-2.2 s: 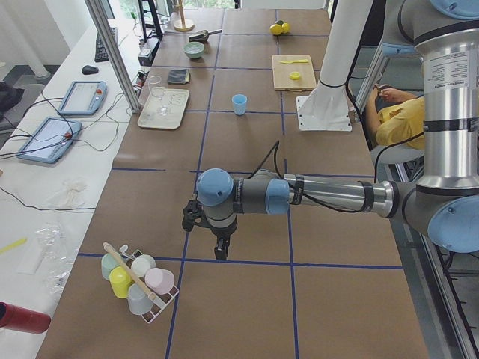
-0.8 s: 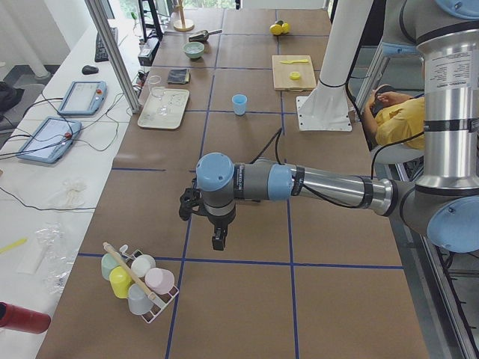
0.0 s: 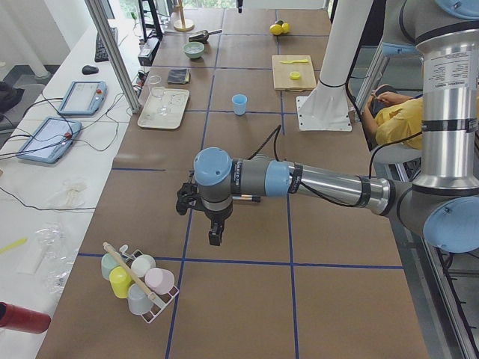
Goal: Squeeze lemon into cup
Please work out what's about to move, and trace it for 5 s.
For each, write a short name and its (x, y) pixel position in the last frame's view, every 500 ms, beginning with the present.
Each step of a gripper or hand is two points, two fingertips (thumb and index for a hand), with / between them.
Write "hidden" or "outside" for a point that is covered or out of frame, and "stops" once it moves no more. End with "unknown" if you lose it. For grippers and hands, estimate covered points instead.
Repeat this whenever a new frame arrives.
robot's left gripper: (218, 241)/(224, 215) (212, 234)/(220, 209) (208, 228)/(218, 204) (207, 227)/(217, 202) (206, 222)/(217, 197) (205, 216)/(217, 192) stops
robot's right gripper: (241, 15)/(240, 11) (254, 29)/(253, 25) (268, 55)/(267, 50) (283, 70)/(281, 63) (291, 73)/(288, 66) (294, 74)/(292, 66) (296, 77)/(293, 70) (296, 80)/(294, 72) (295, 80)/(293, 75) (294, 79)/(293, 75) (294, 76)/(292, 73)

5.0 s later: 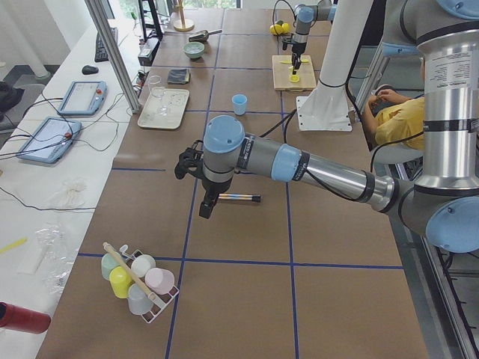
yellow lemon slice: (293, 70) (281, 73) (269, 76) (256, 79) (242, 87) (237, 93) (238, 97) hidden hidden hidden hidden
robot's left gripper: (207, 215)/(218, 191) (207, 215)/(219, 191) (209, 216)/(220, 192) (210, 217)/(221, 193) (211, 218)/(222, 193) (211, 218)/(222, 193) (211, 218)/(222, 193) (212, 217)/(222, 192) (214, 217)/(224, 193) (219, 205)/(227, 182) (228, 189)/(236, 170)
robot's right gripper: (293, 76)/(292, 73) (290, 72)/(289, 70) (279, 76)/(279, 74) (256, 86)/(257, 84) (239, 94)/(240, 92) (235, 100)/(236, 97) (237, 101)/(239, 98) (238, 101)/(241, 95) (236, 96)/(240, 90) (231, 64)/(236, 60) (230, 41)/(231, 37)

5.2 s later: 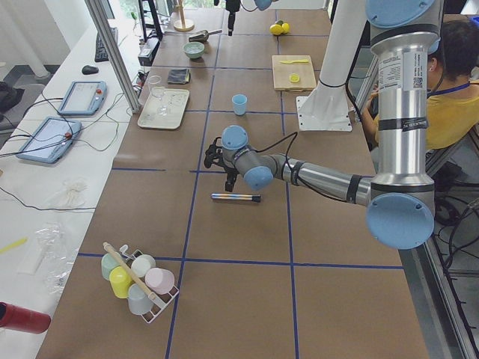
steel muddler with black tip: (236, 197) (236, 197) (236, 197) (235, 197) (234, 193) (233, 189) (233, 150) (233, 111) (233, 78) (232, 76) (230, 73)
robot's left gripper: (231, 189)/(236, 170) (234, 198)/(237, 181) (230, 205)/(232, 188) (226, 204)/(228, 190) (227, 203)/(228, 196) (224, 194)/(225, 189) (223, 157)/(226, 152) (219, 102)/(223, 98) (225, 73)/(229, 69) (226, 61)/(230, 58) (222, 68)/(226, 65)
robot's right gripper: (230, 38)/(232, 33) (232, 35)/(233, 30) (233, 35)/(234, 29) (233, 34)/(234, 29) (233, 34)/(234, 29) (233, 35)/(234, 30) (234, 35)/(235, 30) (238, 34)/(238, 29) (239, 32)/(240, 27) stops

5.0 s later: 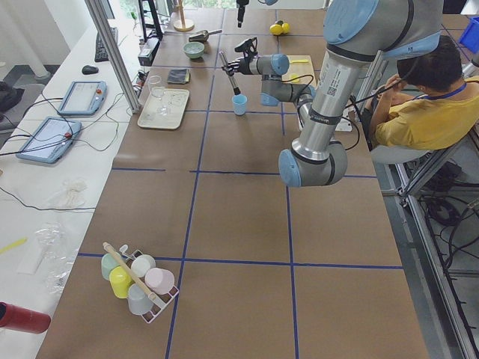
steel muddler with black tip: (230, 73) (231, 76) (232, 79) (235, 82) (235, 87) (235, 86) (235, 81) (235, 76) (223, 77) (211, 79) (215, 113)
hand on the right: (386, 90)/(380, 92) outside outside (384, 79)/(377, 82) (381, 86)/(374, 90) (378, 91)/(372, 96) (379, 92)/(373, 96) stops
robot's left gripper: (223, 69)/(226, 66) (227, 72)/(230, 70) (226, 74)/(230, 72) (229, 79)/(232, 76) (229, 83)/(232, 81) (230, 86)/(233, 83) (230, 85)/(234, 82) (229, 71)/(232, 69) (219, 53)/(222, 51) (203, 68)/(207, 66) (201, 118)/(204, 114)

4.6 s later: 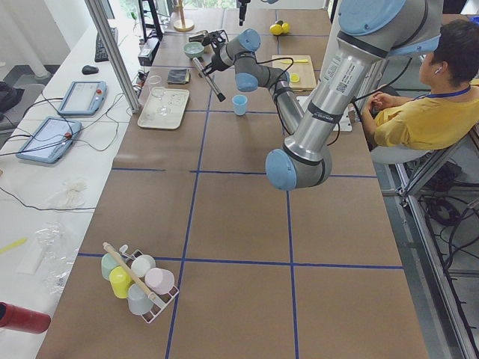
steel muddler with black tip: (209, 79) (216, 123) (224, 165) (222, 185) (224, 193) (225, 196) (225, 197) (225, 198) (226, 200) stops
hand on the right: (379, 94)/(373, 98) (383, 92)/(377, 95) (386, 90)/(381, 93) outside outside outside outside outside outside outside outside
robot's left gripper: (200, 78)/(204, 75) (204, 128)/(207, 124) (214, 169)/(216, 164) (212, 191)/(214, 186) (215, 199)/(216, 195) (216, 203)/(217, 199) (216, 203)/(217, 198) (216, 203)/(217, 199) (217, 205)/(218, 200) (217, 205)/(219, 198) (215, 200)/(218, 186)

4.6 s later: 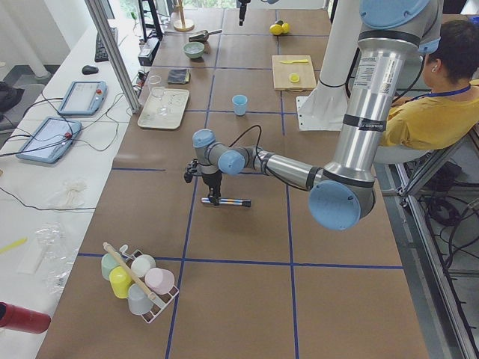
robot's left gripper: (217, 205)/(219, 198) (211, 196)/(216, 181) (191, 199)/(199, 179) (187, 225)/(197, 202) (191, 222)/(201, 199) (194, 234)/(203, 210) (193, 259)/(203, 232) (193, 254)/(200, 227) (195, 254)/(200, 227) (199, 256)/(205, 229) (198, 253)/(205, 227)
robot's right gripper: (241, 27)/(243, 23) (241, 27)/(243, 23) (238, 24)/(240, 19) (233, 18)/(234, 13) (227, 14)/(227, 9) (226, 15)/(226, 10) (225, 12)/(225, 7) (233, 9)/(233, 4) (238, 8)/(238, 2) stops

